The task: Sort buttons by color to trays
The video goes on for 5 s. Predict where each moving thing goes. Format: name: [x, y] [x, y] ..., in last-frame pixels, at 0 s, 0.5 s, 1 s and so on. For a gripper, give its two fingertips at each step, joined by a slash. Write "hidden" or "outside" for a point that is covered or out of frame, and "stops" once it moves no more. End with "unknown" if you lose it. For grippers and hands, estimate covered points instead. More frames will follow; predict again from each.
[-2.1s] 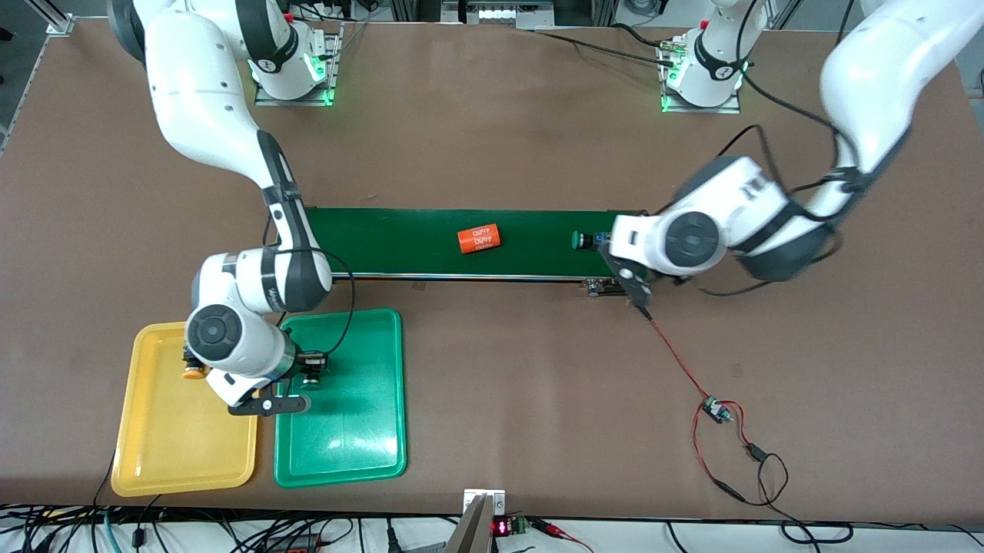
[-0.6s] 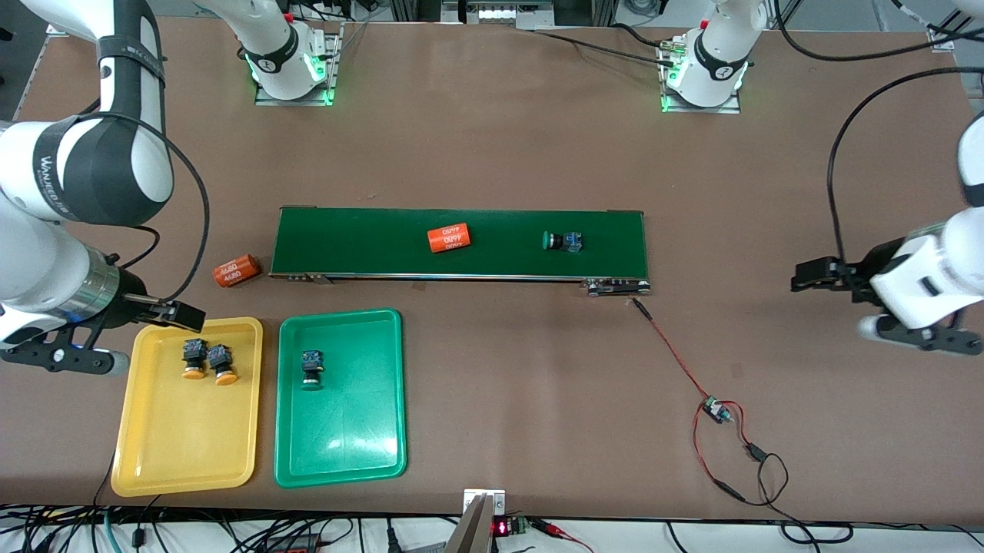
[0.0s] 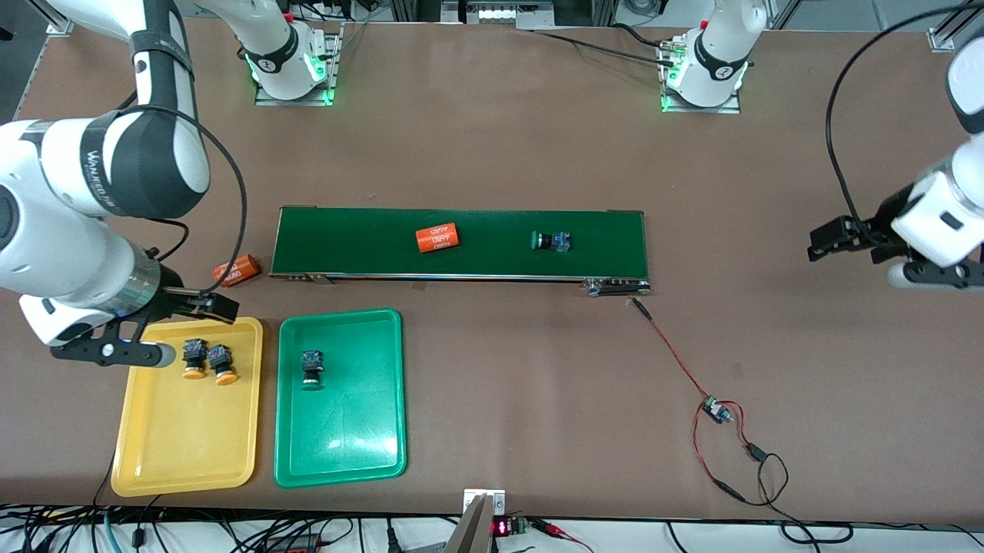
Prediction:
green push button: [550, 241] [542, 241] [533, 241] [523, 241] [514, 241] [504, 241] [498, 241] hidden hidden hidden hidden
orange cylinder with white lettering: [437, 238] [428, 238] [418, 238] hidden hidden hidden [380, 237] [370, 237] [361, 237] [350, 237] [342, 237]
robot's left gripper: [810, 255]/[868, 258] [800, 204]/[859, 208] stops
robot's right gripper: [172, 312]/[229, 318] [224, 297]/[278, 309] [288, 276]/[338, 295] [359, 262]/[405, 283] [406, 256]/[438, 290] [433, 252]/[455, 291] [455, 239]/[473, 278] [464, 230]/[478, 269] [468, 223]/[481, 262] [469, 230]/[479, 258] [472, 244]/[478, 258]

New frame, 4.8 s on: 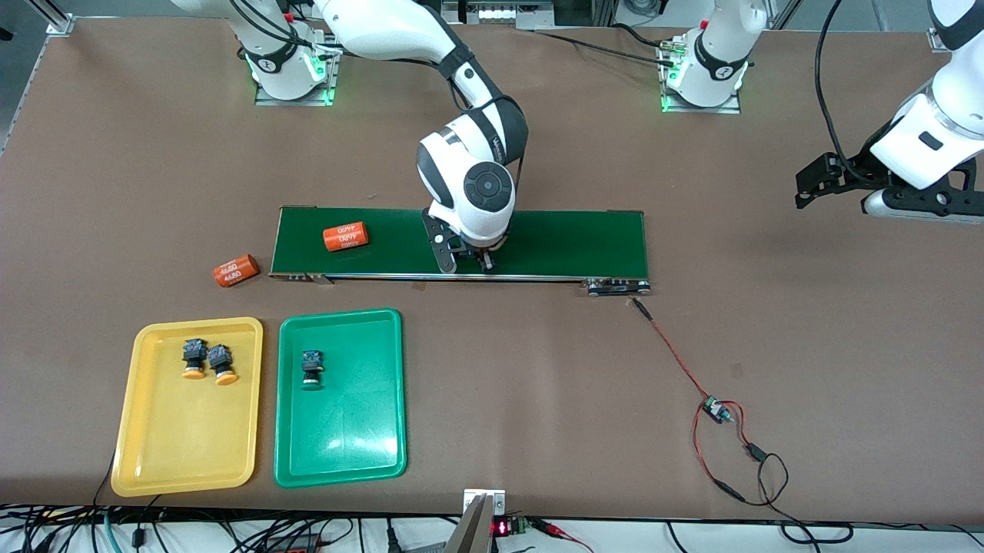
green push button: hidden [475, 260] [420, 297] [366, 330] [333, 354] [350, 369] [358, 381] [358, 387] stops
orange cylinder with white lettering: [344, 237] [337, 237] [327, 237] hidden hidden [298, 235] [292, 235] hidden hidden [232, 246] [230, 237]
robot's left gripper: [798, 204]/[858, 209] [798, 204]/[858, 209] [798, 204]/[858, 208] [797, 204]/[858, 208] [797, 203]/[857, 207] [799, 201]/[860, 206] [794, 199]/[854, 204] [776, 186]/[836, 194] [748, 181]/[807, 192] [711, 163]/[767, 179] [688, 149]/[745, 169]
robot's right gripper: [472, 243]/[477, 257] [474, 251]/[481, 265] [416, 294]/[428, 306] [341, 332]/[358, 338] [324, 361]/[342, 363] [338, 378]/[355, 377] [351, 379]/[367, 375] [336, 368]/[365, 362] [249, 338]/[300, 338] [141, 313]/[198, 321] [9, 291]/[75, 296]

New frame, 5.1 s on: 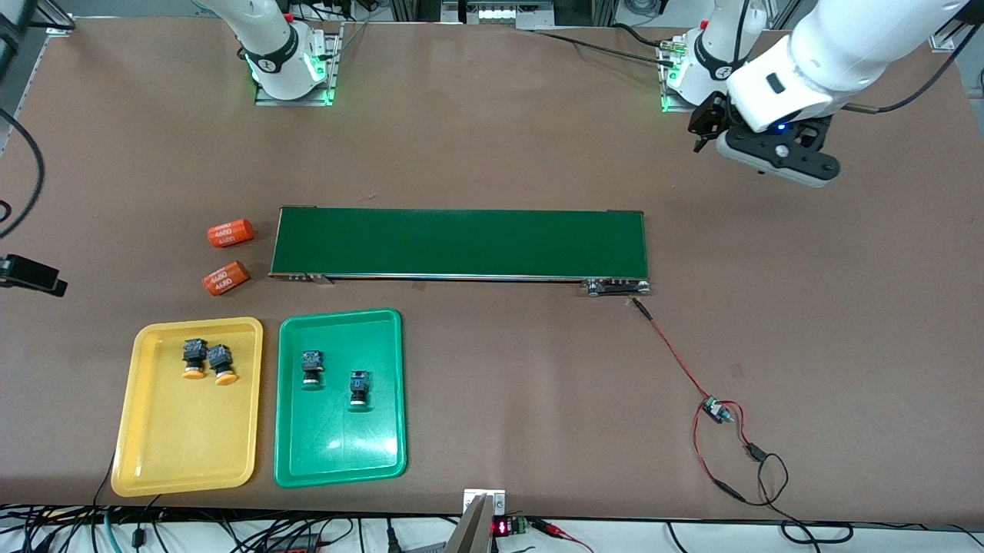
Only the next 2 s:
robot's left gripper: [697, 149]/[756, 169] [714, 182]/[776, 197] [730, 189]/[793, 199] [753, 195]/[817, 202] [779, 201]/[843, 204]
robot's right gripper: outside/[61, 290] [6, 249]/[69, 256] [9, 225]/[71, 231] [26, 203]/[88, 208] [49, 181]/[112, 184]

